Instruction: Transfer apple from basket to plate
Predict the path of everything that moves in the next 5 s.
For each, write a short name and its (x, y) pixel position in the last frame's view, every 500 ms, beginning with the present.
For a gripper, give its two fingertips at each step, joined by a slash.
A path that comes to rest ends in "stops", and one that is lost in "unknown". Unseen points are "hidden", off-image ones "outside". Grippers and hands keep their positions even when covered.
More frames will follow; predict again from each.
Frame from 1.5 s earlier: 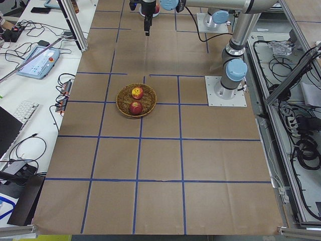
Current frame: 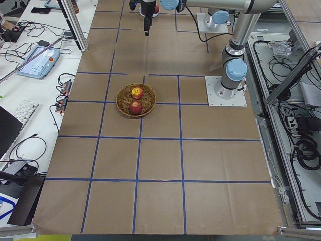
yellow-red apple: (137, 93) (137, 93) (137, 93) (137, 93) (137, 93) (137, 93) (137, 93) (137, 93) (137, 93) (139, 81) (142, 67)
right gripper: (147, 35)/(147, 31) (148, 39)/(148, 35) (148, 44)/(148, 39) (141, 59)/(141, 53) (134, 76)/(134, 70) (133, 85)/(134, 79) (132, 95)/(134, 89) (133, 98)/(135, 91) (133, 99)/(136, 92) (136, 86)/(139, 80) (138, 72)/(141, 66)

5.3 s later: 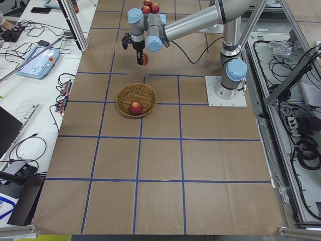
yellow-red apple: (143, 59) (144, 54) (146, 48) stops
right gripper: (140, 64)/(143, 59) (142, 59)/(144, 53) (144, 53)/(146, 48) (145, 49)/(147, 44) (144, 51)/(146, 45) (144, 51)/(146, 45) (144, 48)/(145, 41) (143, 35)/(144, 29) (143, 31)/(144, 26) stops

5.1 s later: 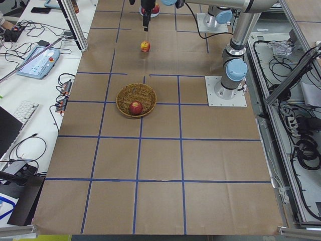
yellow-red apple: (145, 47) (145, 47) (145, 47) (145, 47) (143, 41) (141, 35) hidden hidden hidden hidden hidden
right gripper: (146, 31)/(146, 27) (144, 34)/(145, 30) (144, 36)/(145, 31) stops
left gripper: outside (146, 33)/(146, 28) (145, 41)/(145, 36) (144, 51)/(145, 45) (143, 45)/(143, 39) (141, 39)/(142, 33) outside outside outside outside outside

